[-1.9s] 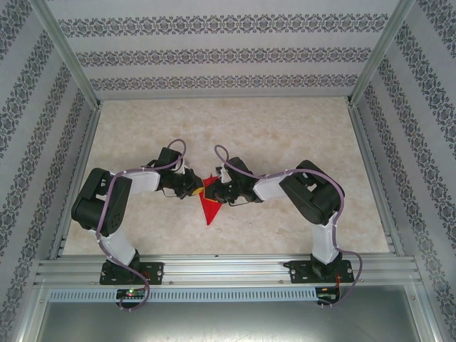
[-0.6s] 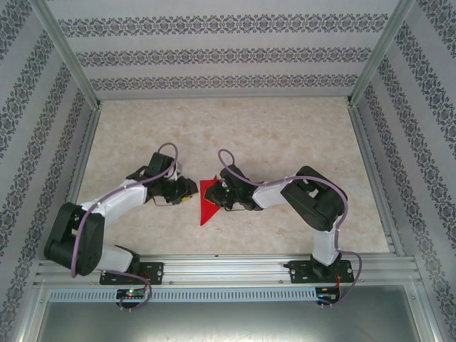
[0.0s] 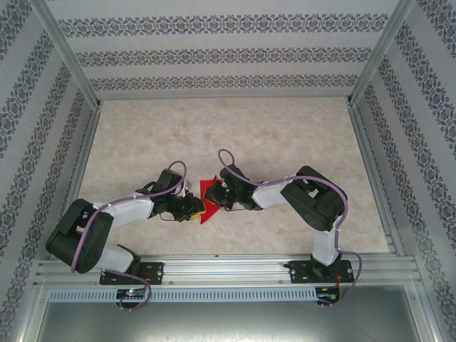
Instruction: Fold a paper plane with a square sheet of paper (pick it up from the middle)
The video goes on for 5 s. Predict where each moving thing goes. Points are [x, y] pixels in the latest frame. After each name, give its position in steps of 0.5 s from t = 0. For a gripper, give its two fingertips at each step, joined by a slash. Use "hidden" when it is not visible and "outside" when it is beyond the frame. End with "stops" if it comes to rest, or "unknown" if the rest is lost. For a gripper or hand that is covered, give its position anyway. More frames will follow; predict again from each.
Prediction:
robot's left gripper: [203, 213]/[206, 211] [204, 213]/[205, 213] [206, 217]/[206, 217] [204, 222]/[205, 222] [207, 226]/[208, 225] [202, 221]/[205, 220] [210, 213]/[211, 212] [211, 219]/[213, 219] [213, 224]/[215, 223] [214, 226]/[216, 225] [212, 231]/[214, 230]

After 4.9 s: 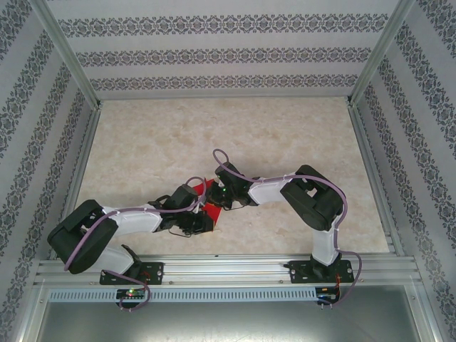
robot's left gripper: [212, 231]/[214, 230] [196, 214]/[197, 213] [197, 209]/[198, 208] [201, 210]/[203, 209] [200, 214]/[201, 213] [196, 217]/[197, 216] stops
robot's right gripper: [205, 200]/[207, 201] [205, 200]/[207, 201] [205, 197]/[206, 199] [204, 194]/[206, 196] [204, 194]/[206, 196] [209, 191]/[211, 192] [199, 200]/[199, 200] [204, 200]/[204, 200] [213, 187]/[214, 187] [225, 176]/[226, 177] [202, 192]/[203, 193]

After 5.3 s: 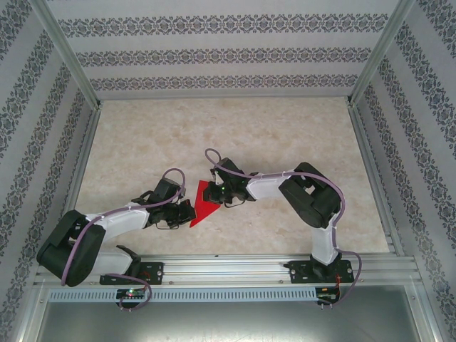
robot's left gripper: [194, 218]/[195, 217] [194, 214]/[195, 214] [201, 213]/[202, 213] [200, 213]/[201, 212] [200, 206]/[202, 205] [198, 217]/[200, 216] [189, 230]/[191, 229] [186, 225]/[189, 223] [199, 210]/[202, 208] [199, 213]/[200, 212] [199, 213]/[199, 213]

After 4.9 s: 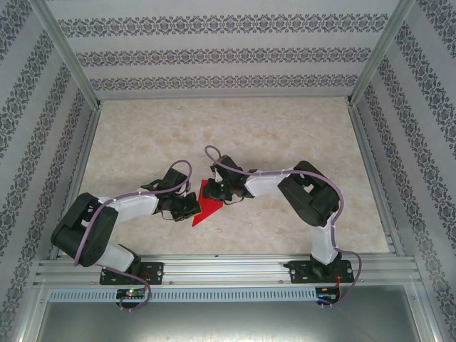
red folded paper: [209, 199] [209, 198] [208, 199] [208, 199] [208, 199] [208, 199] [206, 199] [205, 198] [204, 197] [205, 196] [239, 182]
robot's left gripper: [199, 213]/[199, 212] [199, 213]/[199, 213] [197, 214]/[199, 214] [192, 203]/[198, 201] [191, 207]/[198, 205] [191, 208]/[197, 207] [191, 208]/[196, 207] [191, 208]/[196, 207] [191, 208]/[196, 207] [191, 208]/[196, 207] [175, 195]/[181, 193]
robot's right gripper: [204, 196]/[206, 196] [218, 180]/[220, 181] [227, 171]/[230, 173] [222, 194]/[230, 198] [217, 203]/[225, 207] [216, 202]/[223, 206] [212, 198]/[219, 203] [205, 195]/[213, 199] [201, 190]/[207, 193] [206, 192]/[207, 192] [229, 171]/[230, 171]

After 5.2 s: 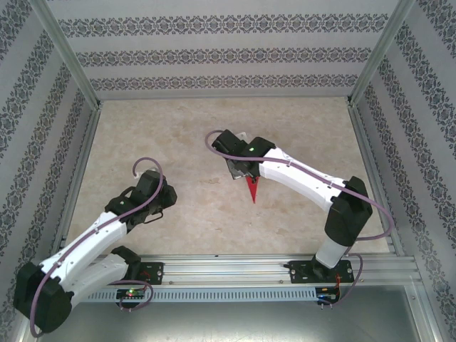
red folded paper: [250, 177] [230, 191] [217, 197] [216, 196] [218, 194] [221, 193] stops
robot's left gripper: [165, 196]/[172, 193] [149, 199]/[157, 194] [145, 201]/[154, 196] [159, 201]/[169, 197] [175, 202]/[186, 198] [184, 203]/[195, 199] [192, 199]/[203, 195] [194, 200]/[205, 196] [199, 198]/[210, 193] [208, 193]/[218, 188] [212, 192]/[219, 187]
robot's right gripper: [245, 164]/[246, 164] [229, 180]/[231, 179] [198, 198]/[216, 192] [212, 188]/[215, 188] [219, 185]/[222, 187] [226, 176]/[230, 178] [223, 196]/[224, 196] [228, 198]/[229, 199] stops

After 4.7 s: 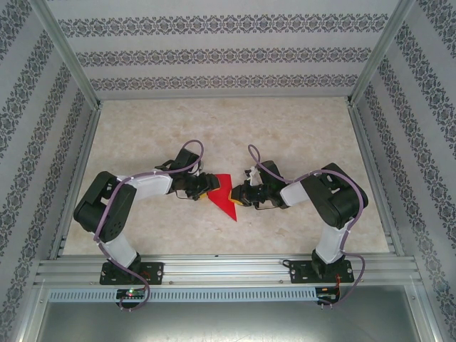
robot's left gripper: [209, 193]/[219, 188] [214, 190]/[218, 188] [217, 186]/[217, 185] [217, 185]/[217, 185] [217, 185]/[217, 185] [217, 185]/[217, 185] [215, 185]/[217, 184] [203, 187]/[214, 179] [205, 193]/[216, 186] [210, 191]/[211, 190] [210, 190]/[210, 190]
robot's right gripper: [228, 198]/[230, 199] [228, 198]/[230, 199] [232, 189]/[238, 190] [220, 212]/[229, 205] [222, 210]/[227, 205] [223, 206]/[224, 205] [224, 205]/[224, 205] [221, 209]/[221, 209] [221, 210]/[221, 209] [222, 210]/[223, 209] [223, 217]/[228, 212]

